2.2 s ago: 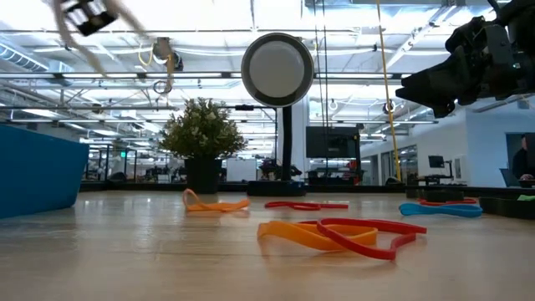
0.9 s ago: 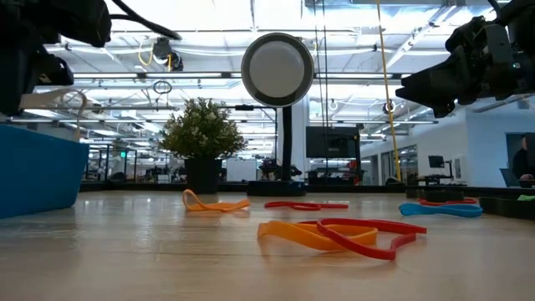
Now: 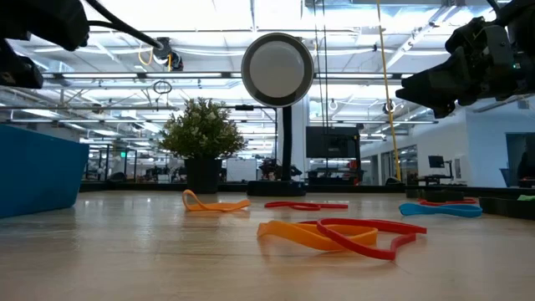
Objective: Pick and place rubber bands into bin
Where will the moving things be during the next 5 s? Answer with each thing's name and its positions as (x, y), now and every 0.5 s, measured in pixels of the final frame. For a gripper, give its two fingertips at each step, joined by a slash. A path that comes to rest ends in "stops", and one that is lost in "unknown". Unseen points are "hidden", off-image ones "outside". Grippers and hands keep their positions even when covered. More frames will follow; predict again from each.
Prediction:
orange rubber band: (215, 203) (215, 203) (215, 203) (215, 203) (215, 203) (215, 203) (215, 203) (215, 203) (204, 188) (168, 123) hidden
robot's left gripper: outside (16, 101)/(1, 88) (188, 64)/(180, 58) (204, 148)/(196, 149) (193, 192)/(184, 197) (202, 195)/(193, 201) (203, 195)/(194, 200) (197, 198)/(189, 203) (191, 196)/(189, 197) (166, 97)/(166, 96) (58, 69)/(57, 68)

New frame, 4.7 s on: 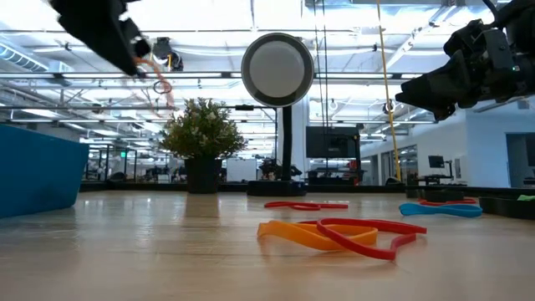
robot's left gripper: (135, 73)/(134, 72) (10, 80)/(9, 78) outside (7, 160)/outside (28, 159)/(18, 159) (86, 134)/(78, 131) (215, 71)/(210, 65) (288, 112)/(286, 110) (290, 189)/(288, 191) (280, 201)/(279, 203) (275, 205)/(273, 207)

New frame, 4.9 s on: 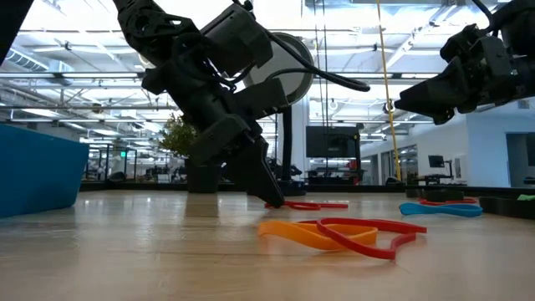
red rubber band: (306, 206) (306, 206) (286, 186) (206, 141) (94, 89) (58, 104) (22, 119) hidden hidden hidden hidden
robot's left gripper: (275, 204)/(273, 207) (275, 205)/(275, 205) (272, 169)/(272, 169) (198, 81)/(198, 80) (71, 22)/(71, 21) outside outside (40, 112)/(35, 110) (80, 94)/(73, 90) outside (260, 24)/(253, 17)

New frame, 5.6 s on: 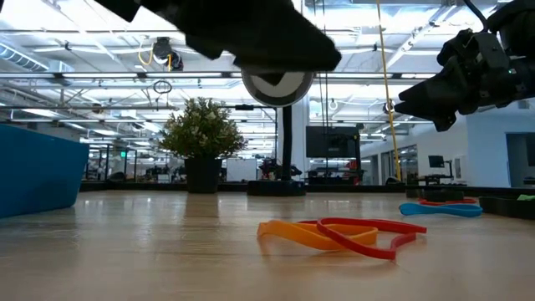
orange rubber band: (317, 235) (317, 235) (317, 235) (317, 235) (317, 235) (317, 235) (318, 236) (275, 196) (162, 108) (55, 76) (5, 89)
red rubber band: (365, 235) (365, 235) (365, 235) (365, 235) (365, 235) (365, 235) (365, 235) (356, 232) (341, 228) stops
robot's left gripper: (327, 59)/(319, 50) (349, 45)/(332, 5) (310, 96)/(289, 83) (305, 92)/(279, 80) (308, 173)/(283, 175) (295, 215)/(268, 225) (279, 243)/(266, 248) (260, 223)/(259, 223) (168, 65)/(167, 65) (15, 62)/(13, 61) outside

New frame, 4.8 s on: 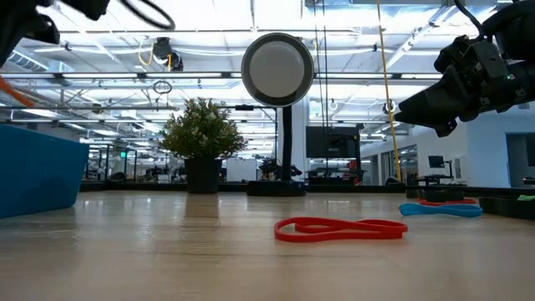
robot's left gripper: outside outside outside outside (25, 92)/(7, 84) outside outside (254, 88)/(247, 79) (306, 176)/(304, 175) (304, 198)/(302, 198) (295, 228)/(292, 231)

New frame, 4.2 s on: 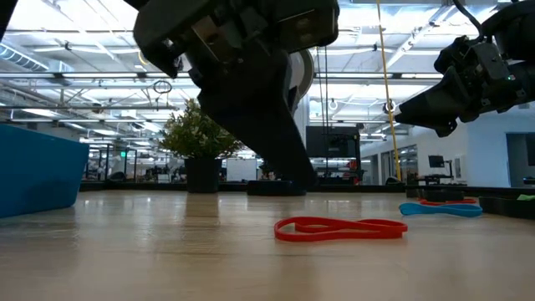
red rubber band: (341, 229) (338, 229) (334, 228) (265, 199) (137, 149) (71, 134) (18, 122) hidden hidden hidden hidden
robot's left gripper: (308, 182)/(306, 181) (303, 224)/(300, 226) (294, 229)/(293, 230) (236, 174)/(235, 174) (114, 37)/(114, 37) outside outside outside outside (18, 109)/(11, 105) (118, 17)/(112, 7)
robot's right gripper: (401, 108)/(397, 117) (402, 113)/(398, 121) (402, 115)/(399, 123) (402, 115)/(399, 124) (401, 114)/(398, 122) (400, 112)/(397, 121) (400, 112)/(397, 121) (400, 111)/(397, 120) (399, 109)/(396, 118) (395, 92)/(392, 102) (395, 89)/(391, 98)

